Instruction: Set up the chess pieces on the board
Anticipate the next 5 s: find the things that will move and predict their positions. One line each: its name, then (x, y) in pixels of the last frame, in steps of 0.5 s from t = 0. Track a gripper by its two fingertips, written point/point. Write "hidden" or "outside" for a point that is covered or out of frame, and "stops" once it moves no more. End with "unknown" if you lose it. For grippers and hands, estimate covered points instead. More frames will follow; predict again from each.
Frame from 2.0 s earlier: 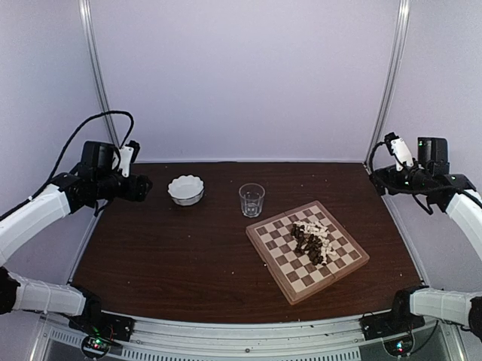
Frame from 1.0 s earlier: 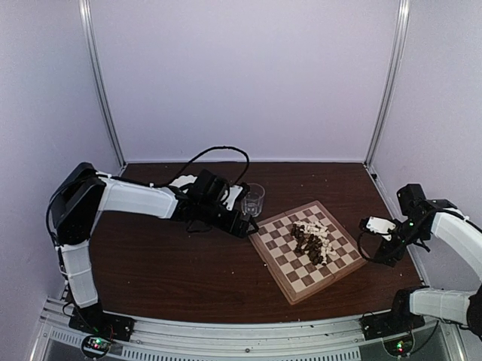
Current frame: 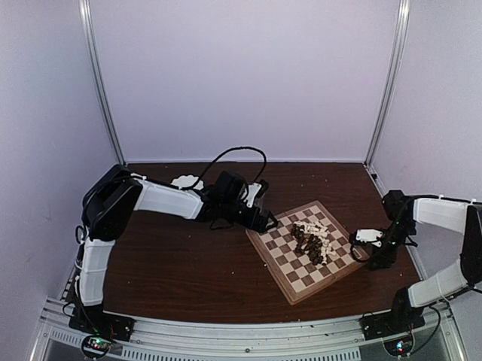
wooden chessboard: (306, 247) (304, 249) (299, 255) (288, 266) (275, 269) (274, 269) (274, 269) (272, 264) (265, 252) (262, 247) (262, 246)
dark chess piece: (316, 260) (316, 261) (317, 265) (311, 268) (299, 266) (299, 266) (299, 266) (296, 262) (288, 249) (283, 243) (282, 242)
dark chess pawn: (315, 257) (315, 258) (316, 262) (309, 266) (296, 264) (296, 264) (296, 264) (293, 260) (285, 248) (281, 241) (280, 241)
dark chess piece: (313, 252) (313, 253) (312, 258) (304, 263) (290, 263) (290, 263) (290, 263) (287, 259) (280, 246) (275, 240) (274, 239)
robot's left gripper: (259, 217)/(277, 224) (260, 226)/(277, 234) (250, 247)/(268, 256) (238, 272)/(255, 283) (218, 264)/(236, 278) (222, 296)/(233, 326) (225, 296)/(239, 326) (220, 289)/(237, 316) (214, 276)/(232, 301) (211, 264)/(229, 289) (198, 190)/(220, 209)
robot's right gripper: (371, 268)/(373, 254) (366, 259)/(368, 247) (358, 255)/(360, 243) (337, 248)/(337, 235) (320, 242)/(322, 226) (343, 283)/(340, 251) (341, 295)/(334, 263) (335, 297)/(328, 266) (323, 284)/(319, 254) (323, 268)/(323, 237) (321, 221)/(325, 203)

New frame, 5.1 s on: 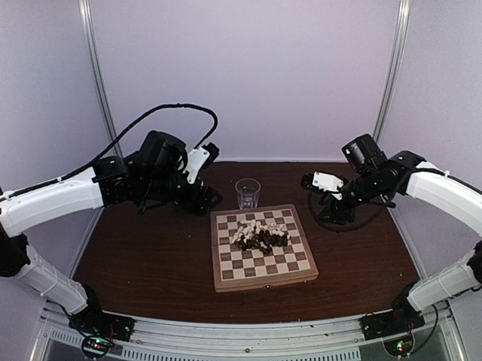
dark chess piece: (282, 242) (282, 242) (282, 242) (282, 242) (282, 242) (284, 240) (292, 243) (305, 260) (299, 261) (295, 263) (294, 264)
robot's left gripper: (202, 185)/(222, 201) (204, 193)/(223, 201) (190, 174)/(211, 182) (191, 175)/(211, 183) (192, 178)/(213, 186) (194, 180)/(214, 188) (195, 183)/(215, 192) stops
robot's right gripper: (317, 220)/(320, 204) (293, 237)/(292, 222) (286, 243)/(285, 231) (285, 245)/(284, 235) (282, 243)/(282, 239) (283, 240)/(282, 238) (299, 246)/(299, 244) (308, 257)/(308, 255) (302, 260)/(302, 258) (297, 263)/(297, 262) (297, 263)/(297, 262)

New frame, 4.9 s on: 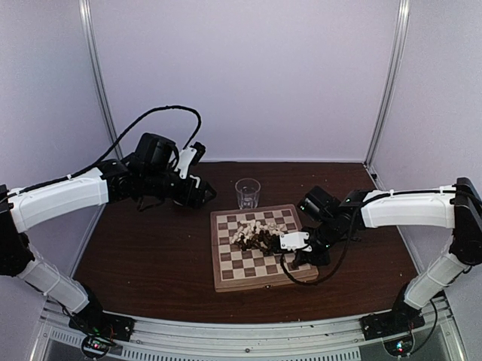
dark chess pawn: hidden hidden (280, 241) (280, 241) (280, 241) (280, 241) (284, 241) (299, 239) (306, 254) (302, 255) (301, 256)
robot's right gripper: (297, 264)/(297, 262) (297, 265)/(296, 258) (291, 234)/(291, 227) (287, 237)/(288, 231) (289, 243)/(289, 237) (287, 243)/(287, 236) (287, 242)/(287, 240) (303, 239)/(303, 236) (307, 252)/(307, 250) (302, 253)/(303, 251) (302, 256)/(302, 251)

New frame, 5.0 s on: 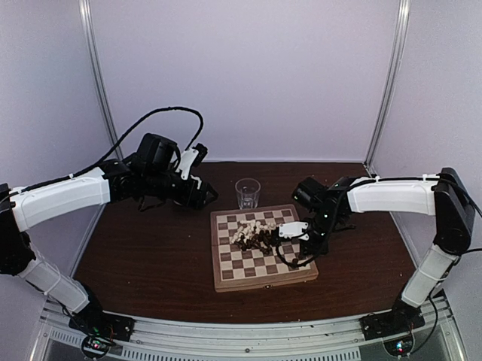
dark chess piece: (274, 239) (274, 239) (274, 239) (274, 239) (275, 236) (277, 231) (275, 242) (261, 260) (254, 272) (246, 271) (247, 271)
robot's left gripper: (197, 187)/(217, 196) (197, 187)/(217, 196) (197, 187)/(217, 196) (197, 187)/(217, 196) (197, 187)/(217, 196) (197, 187)/(217, 196) (196, 187)/(216, 196) (193, 184)/(213, 193) (190, 179)/(211, 188) stops
robot's right gripper: (302, 256)/(302, 252) (297, 231)/(298, 221) (281, 239)/(282, 232) (275, 238)/(275, 231) (273, 238)/(274, 235) (277, 230)/(277, 228) (281, 235)/(280, 233) (261, 259)/(260, 256) (254, 271)/(253, 268) (246, 268)/(246, 266) (242, 267)/(242, 264)

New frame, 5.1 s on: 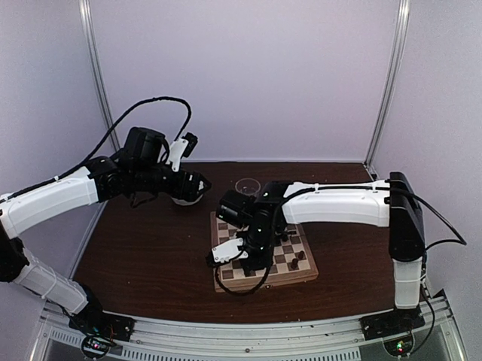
robot's left gripper: (189, 177)/(210, 185) (189, 177)/(210, 185) (219, 199)/(232, 211) (241, 259)/(249, 271) (246, 263)/(252, 272) (248, 265)/(251, 270) (249, 266)/(251, 269) (249, 264)/(251, 266) (249, 263)/(251, 266) (250, 264)/(252, 267) (246, 252)/(256, 268)
robot's right gripper: (247, 270)/(246, 267) (254, 271)/(251, 259) (323, 219)/(327, 204) (337, 221)/(345, 207) stops

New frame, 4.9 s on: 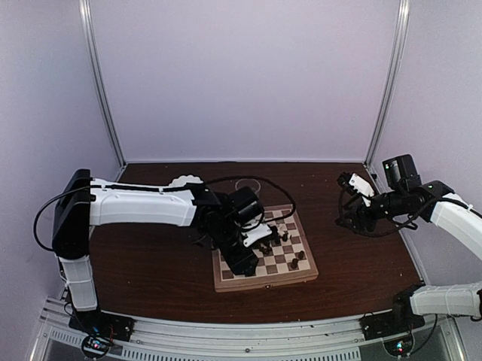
robot's left gripper: (243, 258)/(253, 273) (259, 209)/(269, 218) (258, 223)/(267, 230) (259, 228)/(267, 235) (261, 230)/(265, 233) (263, 230)/(265, 231) (262, 225)/(265, 228) (260, 228)/(265, 232) (256, 242)/(262, 251) (254, 242)/(255, 253) (256, 244)/(257, 254)

